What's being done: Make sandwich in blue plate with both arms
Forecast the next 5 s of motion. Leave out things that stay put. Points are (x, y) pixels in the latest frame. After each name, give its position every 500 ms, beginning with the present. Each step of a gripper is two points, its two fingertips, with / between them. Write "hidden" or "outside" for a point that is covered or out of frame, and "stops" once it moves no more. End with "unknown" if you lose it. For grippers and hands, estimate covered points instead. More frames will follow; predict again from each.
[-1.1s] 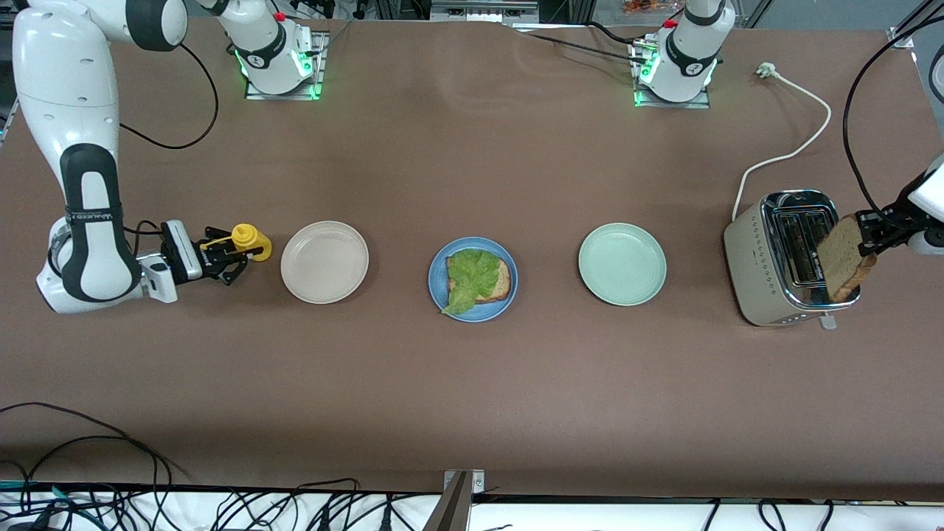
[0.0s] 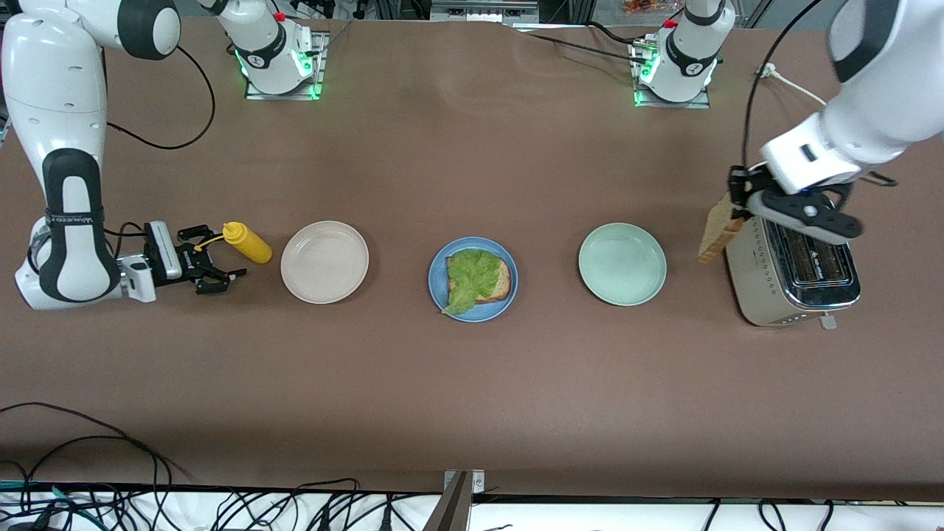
toasted bread slice: (720, 230) (626, 221) (538, 224) (476, 240) (457, 261) (454, 279) (456, 276) stops
robot's left gripper: (737, 215)/(742, 216) (639, 204)/(643, 206) (549, 215)/(552, 217) (478, 238)/(482, 239) (463, 264)/(466, 265) (463, 282)/(466, 283) (470, 271)/(472, 272) (479, 279)/(484, 279) (471, 276)/(500, 282) (509, 265)/(546, 274) (589, 248)/(635, 258)
robot's right gripper: (245, 269)/(232, 236) (214, 273)/(205, 237) (182, 275)/(176, 234) (163, 256)/(158, 217) (166, 248)/(168, 216) (172, 249)/(194, 225) (152, 231)/(194, 220) (119, 202)/(169, 201) (62, 144)/(120, 145) stops

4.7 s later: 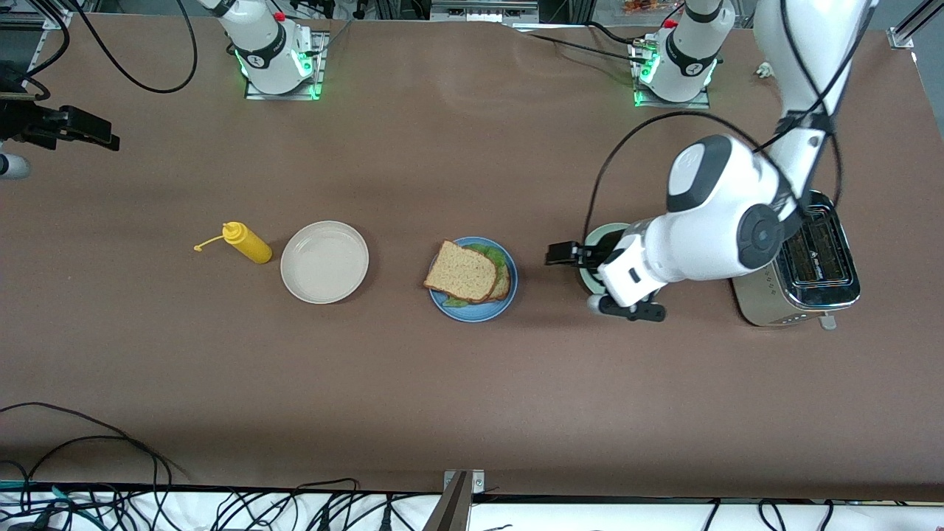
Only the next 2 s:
robot's left gripper: (546, 258)/(587, 266) (628, 237)/(680, 247) (723, 220)/(782, 232) (785, 193)/(851, 205) (787, 178)/(851, 188)
robot's right gripper: (56, 143)/(115, 145) (56, 144)/(115, 145) (53, 147)/(112, 149) (44, 162)/(105, 164) (48, 168)/(108, 170)

